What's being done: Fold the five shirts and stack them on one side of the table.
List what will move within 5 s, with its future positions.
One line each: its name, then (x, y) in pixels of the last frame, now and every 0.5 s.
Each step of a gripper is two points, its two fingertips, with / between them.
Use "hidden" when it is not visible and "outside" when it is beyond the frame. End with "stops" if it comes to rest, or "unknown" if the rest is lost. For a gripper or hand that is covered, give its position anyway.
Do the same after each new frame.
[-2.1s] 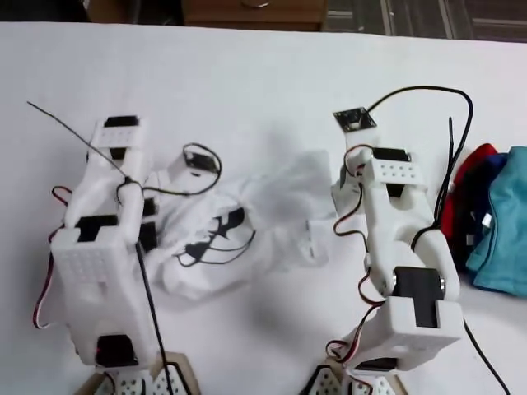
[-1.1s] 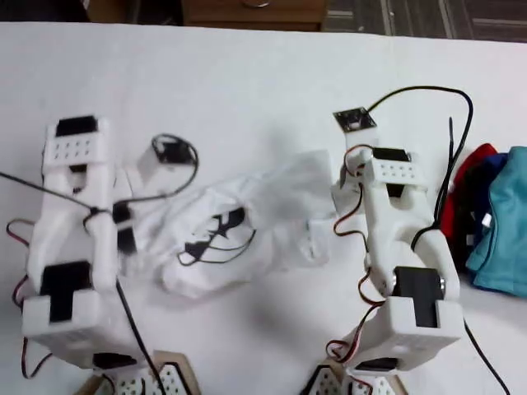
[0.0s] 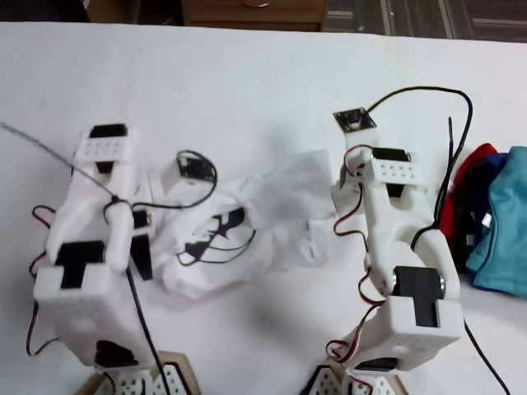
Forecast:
white shirt with cartoon print: (231, 230) (229, 229) (219, 216) (206, 216) (203, 217) (201, 215) stops
left gripper: (149, 278)/(156, 235) (146, 239)/(148, 231) (112, 179)/(112, 172) (95, 183)/(95, 176) (91, 176)/(91, 169) (84, 167)/(84, 161) stops
right gripper: (342, 214)/(356, 207) (342, 214)/(356, 207) (342, 214)/(356, 207) (306, 211)/(323, 202) (259, 213)/(283, 195) (254, 205)/(278, 189) (244, 206)/(266, 187) (229, 215)/(250, 189) (233, 216)/(249, 187) (238, 215)/(251, 187) (236, 200)/(248, 180)

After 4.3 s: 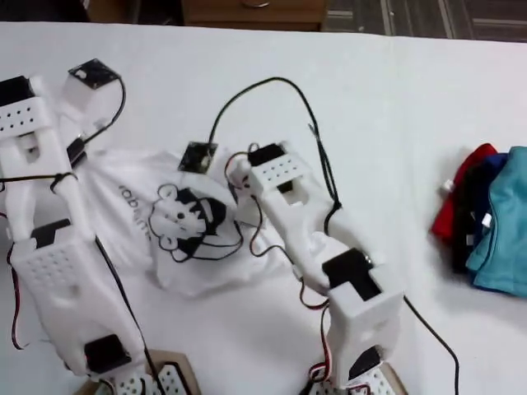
right gripper: (239, 221)/(252, 190) (237, 206)/(249, 183) (235, 192)/(246, 175) (230, 195)/(239, 174) (221, 212)/(229, 187) (224, 217)/(232, 191) (236, 212)/(243, 184) (244, 212)/(250, 182) (243, 217)/(247, 193) (238, 212)/(243, 199) (235, 196)/(240, 185)

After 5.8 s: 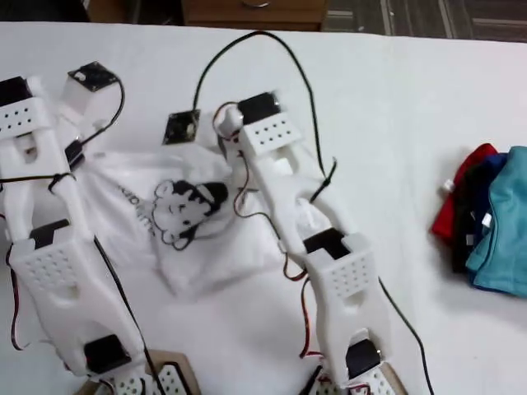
white shirt with cartoon print: (199, 211) (199, 213) (199, 214) (199, 214) (199, 214) (199, 213) (199, 214) (199, 215) (199, 215) (197, 210) (191, 198)
left gripper: (81, 170)/(81, 163) (81, 170)/(81, 163) (81, 170)/(81, 163) (81, 170)/(81, 163) (81, 170)/(81, 163) (81, 170)/(81, 163) (81, 170)/(81, 163) (81, 170)/(81, 164) (81, 170)/(81, 164) (76, 163)/(76, 157) (64, 146)/(64, 139)
right gripper: (231, 171)/(235, 163) (236, 199)/(240, 170) (247, 207)/(251, 178) (247, 212)/(251, 183) (245, 207)/(250, 180) (244, 192)/(249, 165) (240, 196)/(245, 166) (237, 210)/(241, 178) (241, 207)/(245, 183) (245, 174)/(248, 160) (244, 115)/(247, 106)

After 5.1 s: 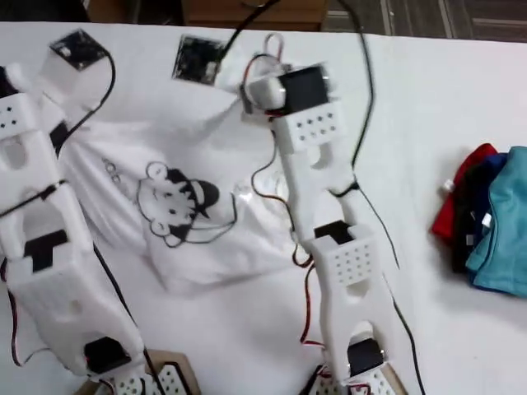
white shirt with cartoon print: (189, 196) (191, 158) (202, 145) (206, 149) (207, 161) (207, 175) (207, 194) (205, 199) (199, 182) (192, 165) (200, 179)
left gripper: (62, 142)/(62, 135) (40, 105)/(40, 97) (20, 109)/(22, 101) (13, 117)/(15, 109) (13, 120)/(15, 112) (14, 124)/(17, 116) (19, 135)/(22, 127) (26, 135)/(28, 128) (34, 120)/(35, 112) (42, 104)/(43, 97) (17, 139)/(19, 131)
right gripper: (244, 104)/(247, 95) (284, 83)/(288, 75) (355, 23)/(362, 17) (353, 18)/(361, 12) (362, 23)/(371, 17) (377, 32)/(385, 28) (383, 67)/(392, 62) (376, 83)/(385, 77) (349, 70)/(356, 63) (322, 57)/(328, 49) (373, 62)/(381, 55)

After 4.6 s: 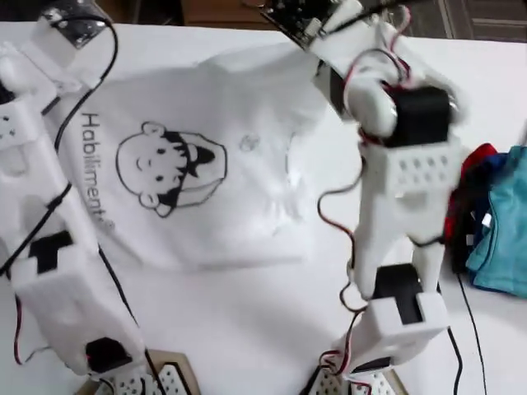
white shirt with cartoon print: (191, 162) (203, 183) (207, 212) (197, 190) (192, 183) (192, 196) (193, 209) (194, 218) (195, 221) stops
left gripper: (44, 101)/(44, 94) (10, 148)/(12, 140) (19, 172)/(21, 165) (28, 147)/(30, 140) (40, 149)/(41, 142) (53, 178)/(54, 171) (67, 207)/(67, 200) (77, 235)/(77, 228) (89, 263)/(88, 255) (77, 263)/(74, 241) (97, 236)/(86, 207)
right gripper: (317, 54)/(322, 46) (387, 63)/(396, 58) (390, 99)/(399, 94) (349, 80)/(355, 74) (322, 97)/(327, 90) (312, 147)/(317, 140) (303, 197)/(307, 190) (302, 242)/(306, 235) (300, 262)/(305, 254) (295, 272)/(309, 255) (287, 255)/(303, 237)

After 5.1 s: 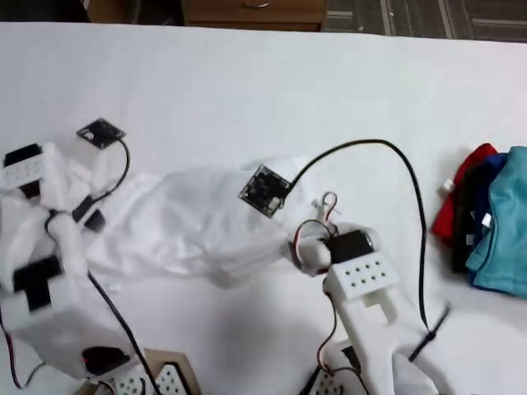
white shirt with cartoon print: (195, 222) (194, 216) (194, 218) (192, 219) (194, 225) (199, 230) (204, 233) stops
left gripper: (100, 230)/(89, 200) (97, 206)/(86, 183) (91, 202)/(82, 175) (99, 218)/(87, 188) (103, 223)/(92, 195) (105, 225)/(94, 197) (105, 225)/(94, 197) (105, 225)/(94, 197) (105, 225)/(94, 197) (105, 225)/(94, 197) (102, 219)/(91, 192)
right gripper: (285, 252)/(301, 233) (284, 272)/(300, 246) (243, 280)/(253, 250) (223, 293)/(230, 262) (218, 284)/(223, 266) (228, 249)/(233, 239) (245, 213)/(251, 205) (260, 198)/(265, 191) (275, 183)/(280, 176) (279, 177)/(285, 168) (267, 189)/(277, 169)

